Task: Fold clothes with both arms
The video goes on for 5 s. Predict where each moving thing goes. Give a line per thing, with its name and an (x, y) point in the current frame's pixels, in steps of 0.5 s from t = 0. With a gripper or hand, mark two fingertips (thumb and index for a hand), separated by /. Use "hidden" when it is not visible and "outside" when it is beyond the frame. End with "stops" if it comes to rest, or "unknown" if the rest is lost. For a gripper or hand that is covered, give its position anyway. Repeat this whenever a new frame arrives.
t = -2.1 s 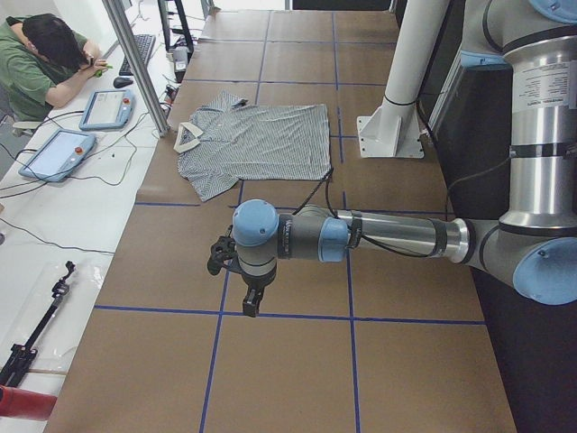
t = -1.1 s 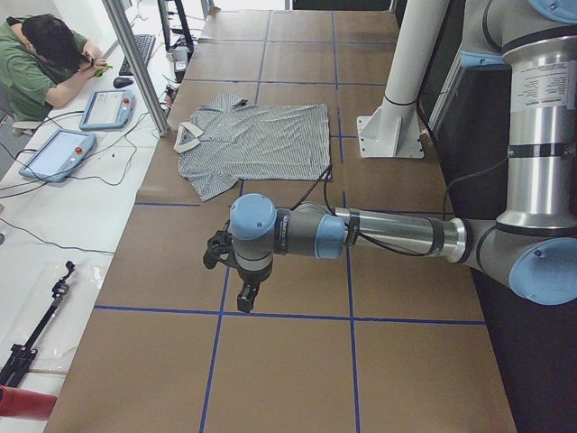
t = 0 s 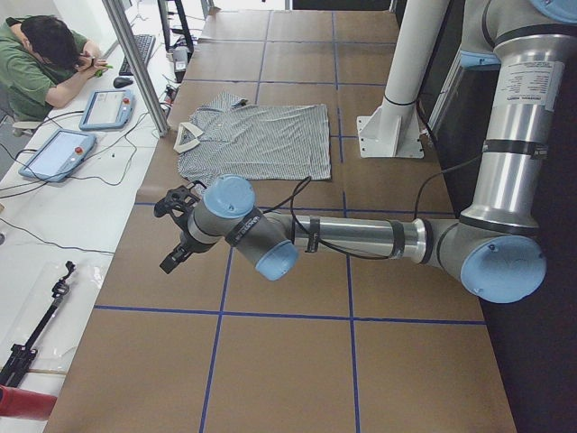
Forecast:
robot's left gripper: (167, 265)/(192, 242) (163, 257)/(187, 233) (167, 251)/(190, 228) stops
robot's right gripper: (261, 6)/outside (243, 22)/(238, 16) (223, 42)/(222, 36) (221, 75)/(220, 67) (219, 90)/(220, 83) (219, 94)/(219, 88) (222, 94)/(223, 89) (224, 96)/(224, 90) stops

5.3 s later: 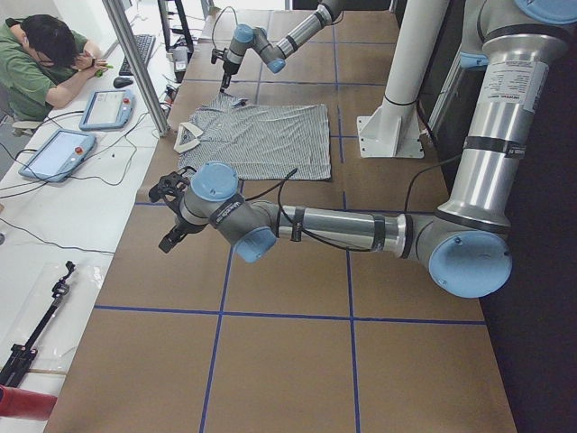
robot's left gripper: (168, 247)/(192, 225) (169, 248)/(192, 226) (169, 249)/(192, 227) (169, 249)/(192, 227) (168, 248)/(191, 226) (174, 217)/(195, 197) (188, 198)/(201, 179) (195, 197)/(200, 182) (195, 197)/(198, 186) (195, 202)/(199, 191) (198, 202)/(201, 192)
robot's right gripper: (223, 94)/(223, 94) (221, 92)/(221, 92) (218, 104)/(218, 104) (219, 113)/(219, 113) (214, 115)/(217, 107) (208, 91)/(209, 79) (217, 56)/(214, 47) (222, 50)/(218, 41) stops

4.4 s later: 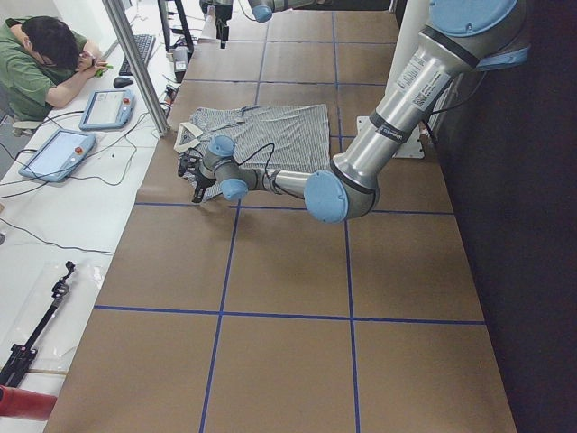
human hand on the left: (82, 56)/(78, 63) (82, 56)/(78, 63) (83, 56)/(78, 63) (83, 57)/(79, 64) (84, 57)/(80, 64) (85, 57)/(83, 64) (86, 57)/(86, 65) stops
robot's left gripper: (195, 201)/(198, 191) (198, 202)/(201, 191) (199, 203)/(202, 192) (200, 197)/(201, 195) (202, 185)/(202, 185) (209, 156)/(209, 155) (215, 144)/(215, 144) (218, 139)/(219, 133) (231, 143)/(236, 127) (261, 150)/(266, 132) (296, 166)/(297, 147)
robot's right gripper: (223, 50)/(219, 42) (223, 51)/(219, 42) (224, 51)/(220, 42) (224, 51)/(220, 43) (224, 52)/(221, 43) (224, 52)/(221, 44) (224, 52)/(220, 43) (225, 53)/(221, 45) (245, 69)/(244, 63) (296, 88)/(297, 80) (317, 97)/(319, 90)

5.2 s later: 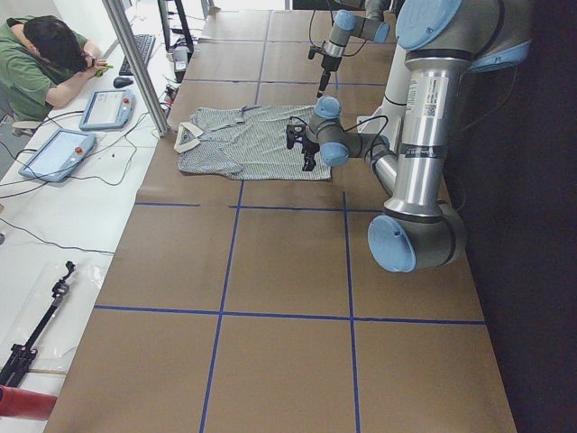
robot's left gripper: (305, 171)/(304, 153) (316, 177)/(315, 166) (322, 179)/(321, 170) (323, 181)/(322, 174) (325, 180)/(324, 176) (325, 176)/(325, 175) stops
robot's right gripper: (318, 98)/(320, 91) (320, 99)/(322, 92) (320, 100)/(322, 92) (320, 100)/(322, 93) (320, 100)/(322, 93) (320, 101)/(322, 94) (319, 108)/(320, 100) (320, 110)/(321, 103) stops

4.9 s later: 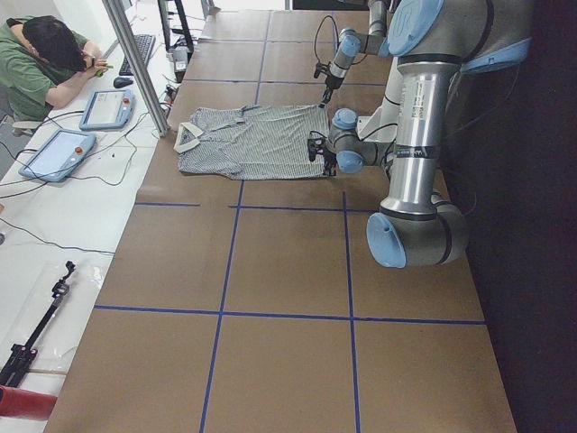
striped polo shirt: (255, 143) (271, 136) (287, 130) (287, 132) (283, 135) (279, 138) (278, 140) stops
robot's left gripper: (325, 174)/(325, 174) (330, 160)/(330, 160) (349, 118)/(349, 118) (344, 104)/(344, 104) (314, 121)/(314, 121) (287, 133)/(287, 132) (261, 153)/(261, 153) (253, 167)/(253, 167) stops
robot's right gripper: (321, 108)/(321, 108) (325, 98)/(325, 98) (341, 60)/(341, 60) (340, 52)/(340, 52) (306, 64)/(306, 64) (278, 77)/(278, 76) (262, 92)/(262, 92) (257, 99)/(257, 99) (256, 99)/(256, 99) (250, 101)/(250, 101) (247, 102)/(247, 101)

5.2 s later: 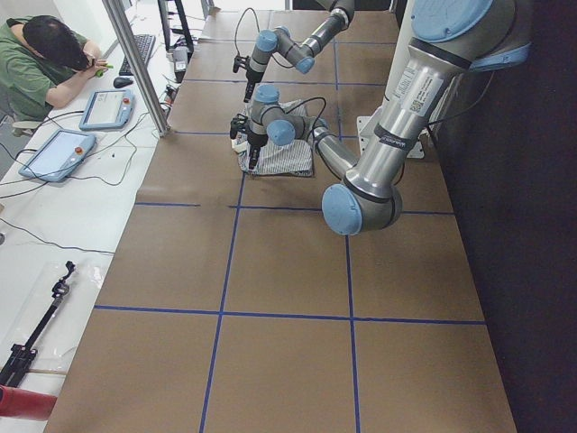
striped polo shirt: (273, 139) (273, 139) (273, 139) (273, 139) (273, 139) (273, 139) (273, 139) (273, 139) (271, 140) (260, 151) (248, 161)
robot's left gripper: (252, 169)/(252, 164) (255, 168)/(258, 153) (281, 171)/(283, 154) (301, 173)/(300, 163) (311, 172)/(309, 163) (312, 174)/(311, 165) (311, 175)/(310, 167) (310, 172)/(310, 170) (303, 174)/(303, 174) (267, 193)/(267, 193) (216, 199)/(216, 199)
robot's right gripper: (246, 103)/(247, 99) (244, 94)/(244, 83) (246, 84)/(243, 74) stops

